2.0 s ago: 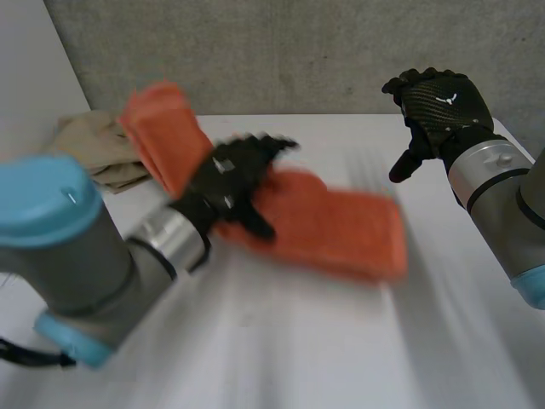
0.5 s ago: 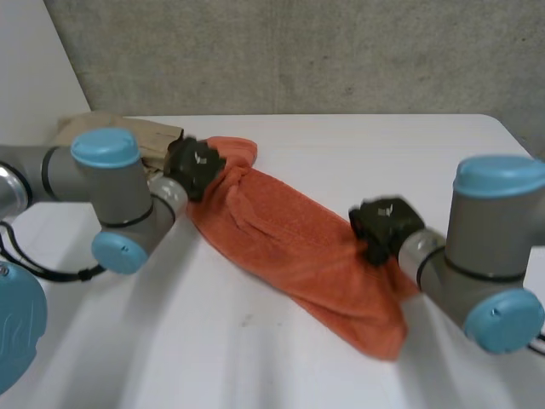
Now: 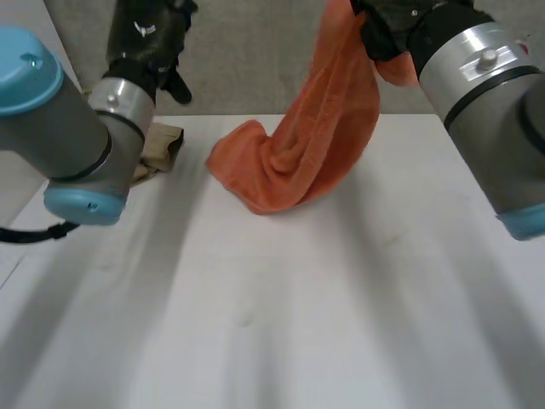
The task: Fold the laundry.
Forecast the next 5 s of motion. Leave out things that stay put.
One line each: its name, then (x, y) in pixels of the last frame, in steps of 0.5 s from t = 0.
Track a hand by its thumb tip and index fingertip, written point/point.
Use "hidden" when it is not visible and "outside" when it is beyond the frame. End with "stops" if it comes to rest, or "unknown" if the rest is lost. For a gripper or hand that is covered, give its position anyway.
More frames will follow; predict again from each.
orange towel: (313, 132) (324, 214) (319, 298) (326, 283) (344, 247) (351, 232) (352, 230) (355, 226) (370, 217) (385, 200) (394, 181)
left robot hand: (186, 100)/(194, 9) (229, 222)/(256, 160) (230, 251)/(265, 192) (207, 244)/(238, 177) (204, 236)/(235, 164) (222, 232)/(256, 170) (239, 220)/(273, 171) (233, 189)/(261, 148) (237, 220)/(271, 171) (231, 217)/(261, 172) (213, 165)/(227, 137)
right robot hand: (375, 51)/(359, 15) (377, 43)/(364, 19) (378, 146)/(351, 100) (381, 275)/(350, 203) (426, 214)/(410, 149) (442, 228)/(428, 168) (446, 248)/(430, 197) (461, 198)/(450, 168) (471, 152)/(464, 131) (481, 122)/(476, 103) (494, 103)/(490, 84)

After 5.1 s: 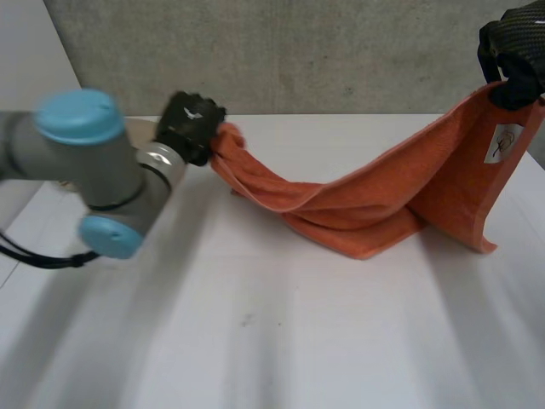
orange towel: (396, 177) (337, 199) (280, 153) (209, 147) (208, 165) (220, 166) (282, 167) (285, 181) (289, 196) (291, 206) (289, 206)
left robot hand: (209, 155)/(221, 130) (171, 169)/(185, 142) (155, 103)/(162, 79) (128, 116)/(137, 85) (136, 132)/(151, 89) (125, 124)/(143, 77) (98, 144)/(109, 103) (127, 183)/(138, 147) (156, 222)/(167, 191) (165, 251)/(176, 222) (146, 263)/(156, 234)
right robot hand: (496, 99)/(493, 80) (480, 162)/(468, 142) (461, 126)/(452, 107) (409, 155)/(397, 118) (327, 234)/(315, 168) (344, 196)/(337, 170) (464, 118)/(452, 94) (448, 173)/(429, 142) (431, 229)/(406, 191) (423, 262)/(395, 222) (428, 262)/(404, 229)

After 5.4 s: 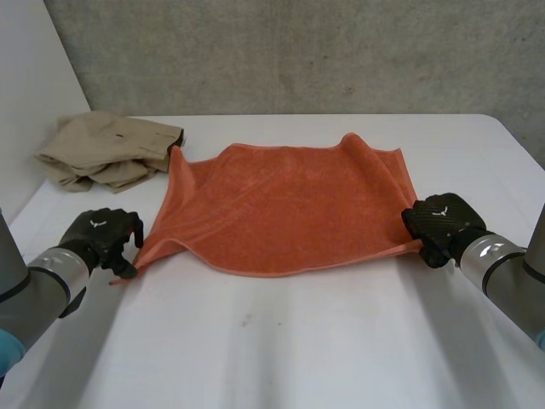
orange towel: (288, 207) (288, 207) (290, 204) (290, 204) (290, 204) (291, 210) (301, 237) (306, 249) (304, 238) (305, 243) (307, 258)
left robot hand: (131, 273)/(139, 244) (134, 261)/(141, 240) (125, 250)/(131, 230) (126, 252)/(132, 233) (126, 250)/(132, 231) (126, 251)/(133, 231) (129, 262)/(143, 239) (133, 240)/(151, 212) (134, 187)/(148, 161) (128, 204)/(143, 178) (117, 258)/(139, 227)
right robot hand: (432, 262)/(411, 234) (433, 262)/(415, 234) (429, 277)/(421, 238) (455, 255)/(446, 215) (448, 268)/(437, 223) (449, 260)/(440, 238) (477, 296)/(450, 258) (439, 308)/(407, 244) (337, 305)/(322, 243) (349, 304)/(344, 267) (412, 317)/(402, 287)

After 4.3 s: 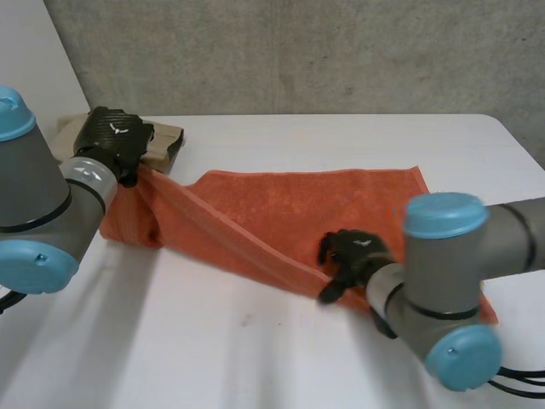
orange towel: (304, 237) (306, 252) (308, 267) (310, 282) (318, 262) (325, 241) (325, 241) (344, 239) (337, 240) (322, 242) (307, 244)
left robot hand: (132, 182)/(145, 158) (121, 237)/(141, 207) (110, 291)/(137, 257) (100, 345)/(133, 307) (140, 268)/(164, 227) (181, 192)/(195, 147) (166, 235)/(183, 167) (163, 245)/(181, 172) (161, 242)/(178, 169) (159, 239)/(176, 165) (157, 235)/(173, 161)
right robot hand: (324, 299)/(321, 260) (387, 312)/(379, 279) (450, 325)/(436, 298) (513, 338)/(494, 317) (498, 272)/(479, 233) (482, 205)/(464, 149) (487, 268)/(473, 211) outside outside outside (396, 276)/(386, 249)

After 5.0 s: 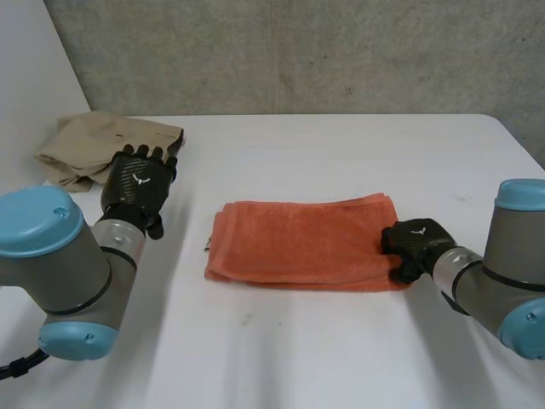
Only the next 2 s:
orange towel: (307, 244) (298, 245) (289, 247) stops
left robot hand: (157, 235)/(173, 161) (198, 253)/(210, 181) (240, 271)/(248, 201) (250, 253)/(265, 176) (241, 212)/(268, 121)
right robot hand: (396, 276)/(386, 249) (364, 273)/(352, 232) (332, 269)/(318, 216) (323, 275)/(310, 215) (330, 287)/(320, 223)

